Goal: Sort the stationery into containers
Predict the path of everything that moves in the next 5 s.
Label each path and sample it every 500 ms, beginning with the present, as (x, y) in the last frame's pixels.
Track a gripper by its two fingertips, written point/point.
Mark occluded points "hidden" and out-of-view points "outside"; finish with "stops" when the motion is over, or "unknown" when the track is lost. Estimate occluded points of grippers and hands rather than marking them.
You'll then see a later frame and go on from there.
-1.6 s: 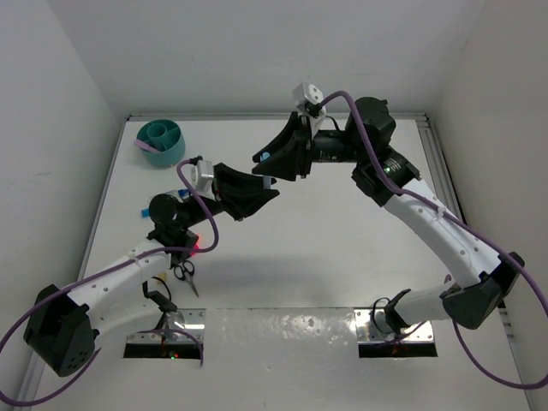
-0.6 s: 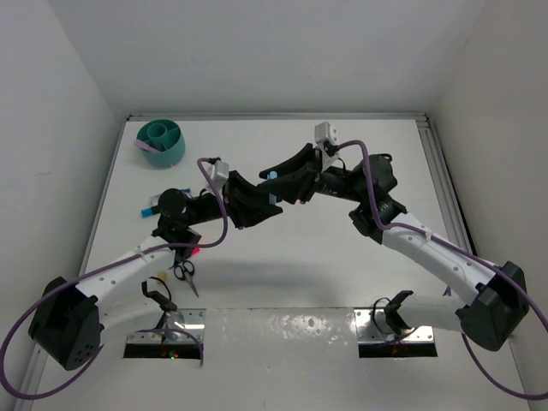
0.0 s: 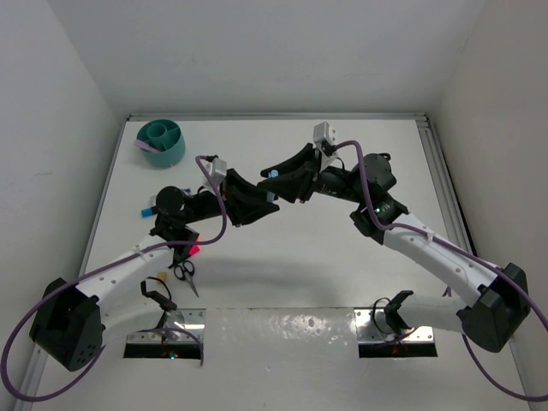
light blue highlighter: (271, 187) (266, 184) (261, 181) (258, 180) (259, 181) (260, 179) (264, 182) (279, 200) (282, 200) (282, 197) (283, 195)
robot's left gripper: (275, 195)/(276, 200) (274, 193)/(275, 198) (267, 181)/(268, 187) (268, 183)/(270, 190) (269, 184)/(270, 190) (269, 183)/(270, 189) (267, 175)/(274, 211) (260, 172)/(264, 204) (270, 179)/(268, 207) (278, 190)/(274, 222) (273, 168)/(275, 197)
robot's right gripper: (257, 184)/(259, 178) (253, 181)/(255, 175) (255, 199)/(258, 176) (269, 186)/(273, 160) (256, 183)/(257, 175) (256, 183)/(256, 178) (261, 184)/(261, 179) (277, 203)/(278, 198) (279, 220)/(280, 215) (280, 201)/(281, 196) (279, 198)/(281, 193)

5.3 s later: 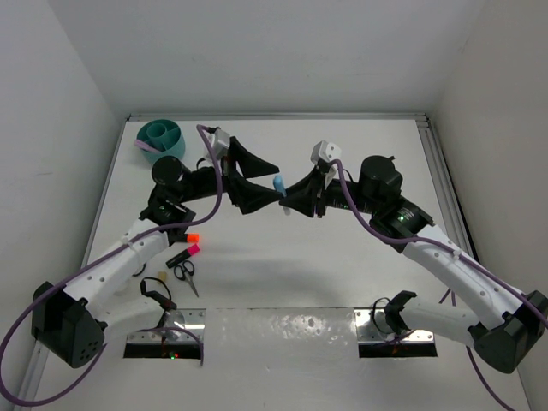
light blue highlighter: (283, 195) (280, 193) (279, 192) (226, 167) (155, 142) (154, 144) (154, 146) hidden hidden hidden hidden
robot's left gripper: (278, 169)/(281, 191) (284, 178)/(285, 183) (282, 177)/(284, 182) (226, 137)/(231, 140) (150, 128)/(155, 129) (152, 119)/(157, 120) (154, 125)/(158, 125) (139, 121)/(165, 128) (180, 140)/(191, 155) (178, 181)/(186, 196) (178, 192)/(183, 201)
robot's right gripper: (279, 198)/(281, 193) (277, 195)/(279, 190) (273, 204)/(281, 182) (286, 192)/(306, 169) (278, 157)/(296, 139) (271, 139)/(286, 129) (271, 145)/(287, 135) (269, 154)/(286, 142) (279, 187)/(296, 169) (277, 197)/(294, 178) (274, 198)/(292, 179)

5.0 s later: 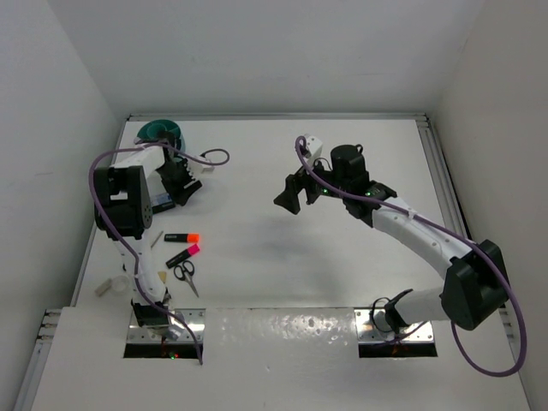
clear bottle with blue cap: (170, 196) (176, 187) (173, 125) (174, 110) (168, 110) (159, 109) (157, 122) (156, 133) stops
robot's left gripper: (177, 191)/(183, 203) (185, 184)/(187, 189) (157, 86)/(163, 89) (176, 102)/(180, 105) (172, 106)/(176, 108) (157, 93)/(161, 96) (158, 108)/(163, 110) (150, 105)/(166, 114) (149, 96)/(164, 117) (181, 226)/(180, 244) (184, 224)/(186, 241)
robot's right gripper: (275, 199)/(292, 180) (275, 197)/(293, 178) (275, 197)/(292, 177) (266, 185)/(284, 166) (265, 183)/(284, 165) (264, 183)/(283, 164) (263, 181)/(282, 163) (262, 184)/(280, 165) (271, 201)/(289, 179) (280, 223)/(298, 201) (282, 226)/(302, 204)

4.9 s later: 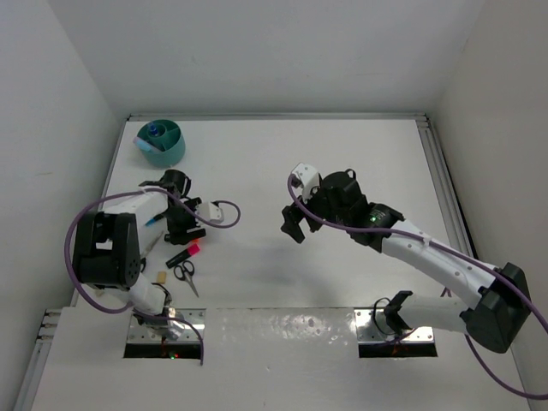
black highlighter with orange cap: (181, 238) (186, 222) (179, 195) (163, 160) (148, 125) (150, 132) (152, 139) (154, 141) (158, 146) stops
robot's left gripper: (184, 225)/(185, 242) (188, 229)/(189, 234) (190, 146)/(194, 150) (141, 119)/(145, 120) (142, 116)/(146, 117) (147, 127)/(152, 129) (150, 133)/(154, 134) (150, 133)/(155, 134) (143, 130)/(162, 136) (114, 84)/(141, 97) (143, 193)/(152, 209)
robot's right gripper: (282, 226)/(301, 204) (283, 226)/(303, 204) (285, 225)/(306, 203) (280, 222)/(300, 200) (265, 201)/(286, 180) (264, 201)/(285, 180) (266, 201)/(288, 180) (266, 203)/(288, 182) (266, 206)/(288, 185) (266, 218)/(287, 194) (282, 237)/(302, 214)

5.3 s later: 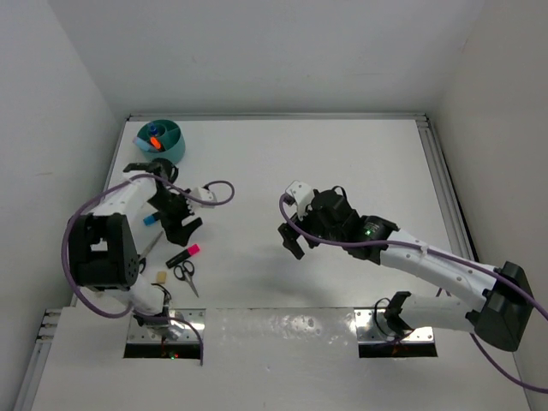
black highlighter with pink cap: (182, 256) (182, 256) (184, 250) (188, 238) (192, 227) (164, 153) (159, 143) (153, 133) (153, 136) (153, 141) (152, 145)
robot's left gripper: (179, 226)/(184, 243) (187, 234)/(196, 255) (188, 233)/(198, 252) (190, 245)/(195, 256) (196, 231)/(199, 235) (150, 122)/(155, 125) (144, 107)/(148, 108) (149, 121)/(153, 123) (151, 125)/(155, 128) (152, 130)/(158, 133) (145, 123)/(162, 133)
robot's right gripper: (284, 242)/(304, 219) (285, 247)/(307, 225) (286, 249)/(308, 227) (288, 250)/(311, 228) (290, 249)/(313, 227) (285, 247)/(306, 224) (270, 224)/(292, 201) stops

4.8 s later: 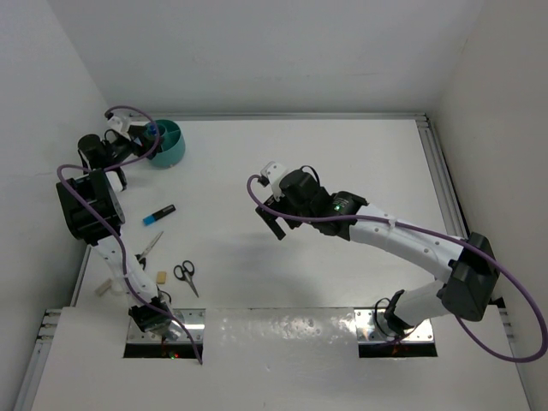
black highlighter with blue cap: (159, 215) (159, 215) (159, 215) (159, 214) (159, 208) (167, 207) stops
robot's left gripper: (147, 127)/(163, 136) (129, 92)/(144, 100) (127, 176)/(143, 185) (131, 212)/(149, 220) (141, 213)/(148, 217) (151, 211)/(154, 213) (151, 197)/(167, 192) (157, 200)/(180, 186) (77, 115)/(100, 104) (143, 204)/(164, 186) (157, 210)/(173, 194)
robot's right gripper: (271, 223)/(293, 200) (271, 229)/(293, 205) (283, 242)/(303, 219) (274, 240)/(293, 215) (264, 241)/(283, 215) (267, 241)/(287, 215) (272, 244)/(292, 220) (274, 246)/(295, 222) (272, 245)/(293, 221) (271, 248)/(291, 223) (272, 251)/(292, 226)

